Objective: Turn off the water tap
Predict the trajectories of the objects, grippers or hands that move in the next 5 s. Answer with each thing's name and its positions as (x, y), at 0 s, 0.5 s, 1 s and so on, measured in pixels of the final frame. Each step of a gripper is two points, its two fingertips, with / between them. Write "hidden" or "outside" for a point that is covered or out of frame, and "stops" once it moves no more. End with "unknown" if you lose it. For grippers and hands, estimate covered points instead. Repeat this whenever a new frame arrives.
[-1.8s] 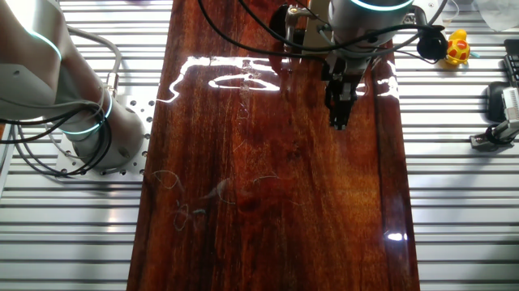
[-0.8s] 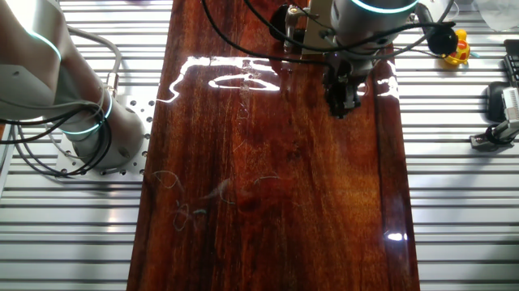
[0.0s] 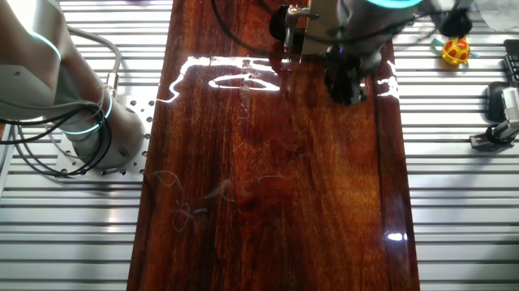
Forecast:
black robot gripper: (335, 100)/(347, 103) (334, 70)/(345, 72) (335, 64)/(345, 67) (333, 64)/(343, 66) (333, 64)/(342, 66) (336, 65)/(345, 66) (334, 63)/(343, 65) (332, 63)/(341, 63) (329, 60)/(338, 60) (325, 59)/(334, 59) (320, 58)/(329, 58)

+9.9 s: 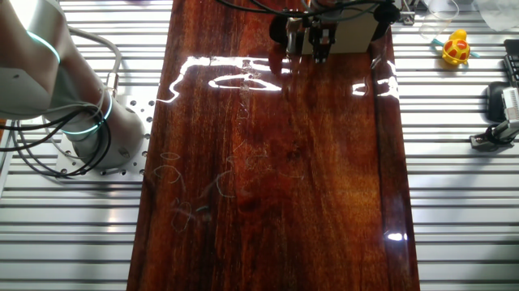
black robot gripper: (316, 61)/(325, 61) (317, 63)/(326, 63) (318, 65)/(327, 65) (320, 66)/(329, 66) (324, 68)/(333, 67) (326, 68)/(335, 67) (326, 69)/(335, 68) (327, 70)/(336, 68) (328, 70)/(337, 68) stops

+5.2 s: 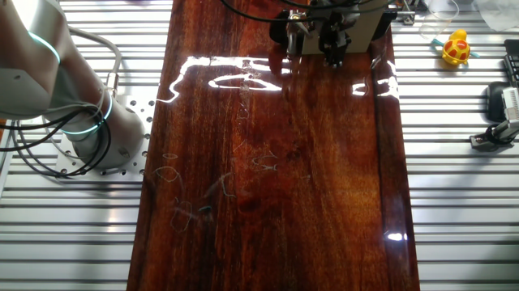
black robot gripper: (332, 67)/(341, 65) (330, 69)/(339, 67) (326, 72)/(334, 70) (324, 74)/(332, 72) (321, 76)/(329, 75) (321, 76)/(329, 75) (329, 71)/(338, 69) (334, 66)/(343, 64) (328, 61)/(338, 60) (324, 72)/(335, 73) (323, 84)/(334, 87)

